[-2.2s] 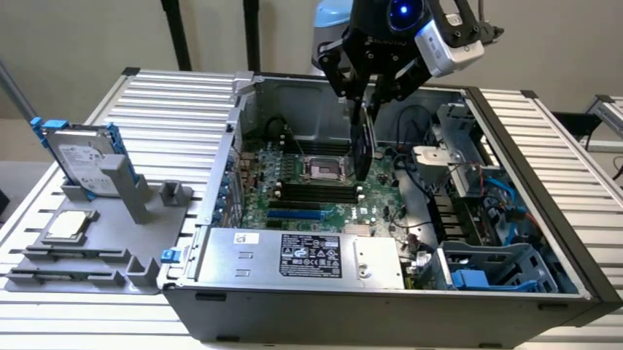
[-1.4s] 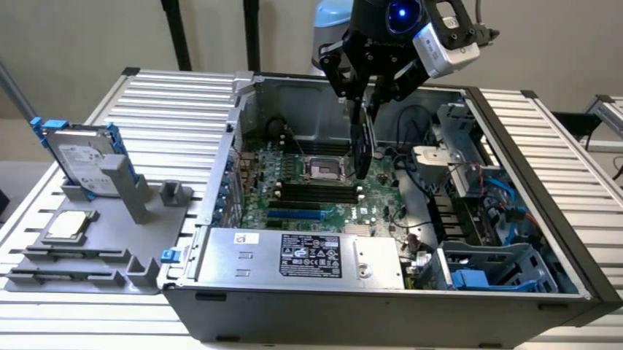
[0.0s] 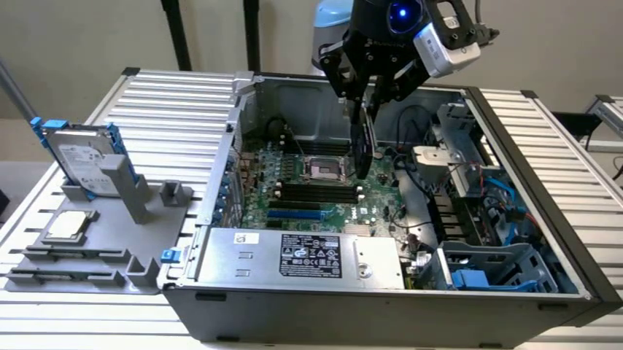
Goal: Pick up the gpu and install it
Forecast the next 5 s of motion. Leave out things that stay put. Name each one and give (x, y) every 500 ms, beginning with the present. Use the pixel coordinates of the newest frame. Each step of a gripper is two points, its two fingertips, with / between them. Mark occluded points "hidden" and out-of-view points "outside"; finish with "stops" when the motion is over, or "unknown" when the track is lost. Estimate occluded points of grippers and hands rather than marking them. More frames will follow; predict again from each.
graphics card: (359, 132) (359, 132) (358, 133) (357, 133) (356, 134) (355, 136) (354, 137) (352, 139) (351, 141) (351, 143) (349, 146)
gripper: (368, 120)/(355, 119) (367, 120)/(355, 120) (366, 120)/(354, 121) (365, 121)/(353, 122) (363, 121)/(352, 124) (362, 123)/(351, 125) (361, 124)/(351, 127) (359, 125)/(350, 130) (358, 128)/(349, 133) (356, 131)/(349, 137) (355, 135)/(348, 141)

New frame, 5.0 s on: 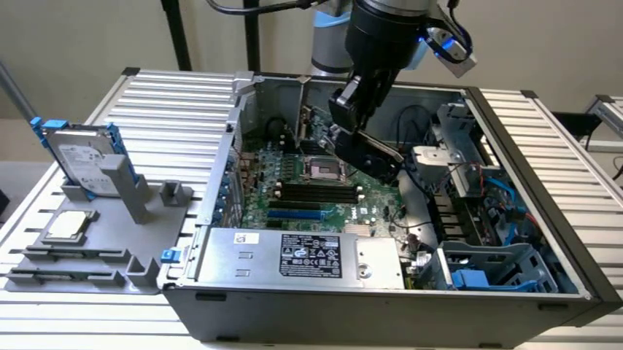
graphics card: (349, 146) (349, 148) (347, 151) (346, 154) (345, 156) (344, 159) (342, 162) (336, 163) (327, 167) (316, 173) (311, 180)
gripper: (355, 135)/(348, 141) (353, 138)/(347, 145) (352, 142)/(347, 149) (350, 146)/(347, 153) (349, 150)/(346, 157) (348, 154)/(346, 161) (347, 157)/(346, 166) (343, 160)/(344, 168) (330, 160)/(330, 168) (321, 166)/(321, 175) (315, 175)/(315, 184)

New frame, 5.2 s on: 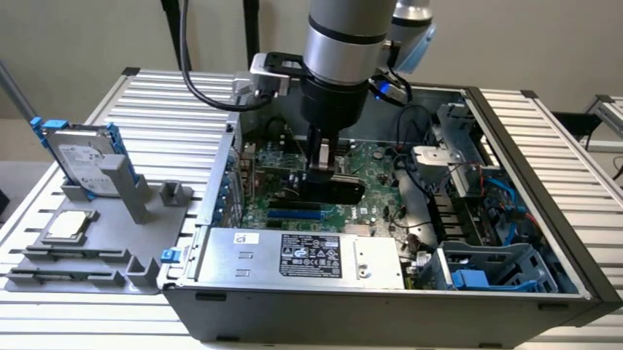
graphics card: (309, 183) (306, 185) (303, 187) (300, 188) (299, 189) (298, 189) (297, 190) (295, 191) stops
gripper: (313, 177)/(313, 186) (311, 181)/(310, 190) (306, 183)/(305, 191) (304, 183)/(303, 192) (302, 185)/(301, 193) (301, 185)/(300, 194) (300, 186)/(300, 194) (300, 187)/(299, 195) stops

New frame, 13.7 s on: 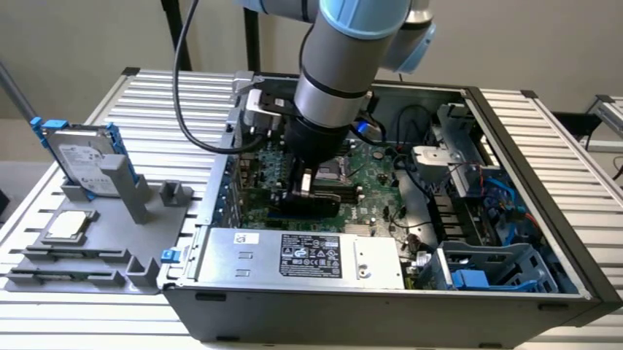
gripper: (292, 197)/(292, 205) (293, 199)/(292, 207) (293, 199)/(292, 208) (293, 199)/(292, 208) (293, 196)/(292, 209) (293, 190)/(292, 203) (294, 181)/(293, 193) (293, 178)/(293, 189) (290, 183)/(290, 184) stops

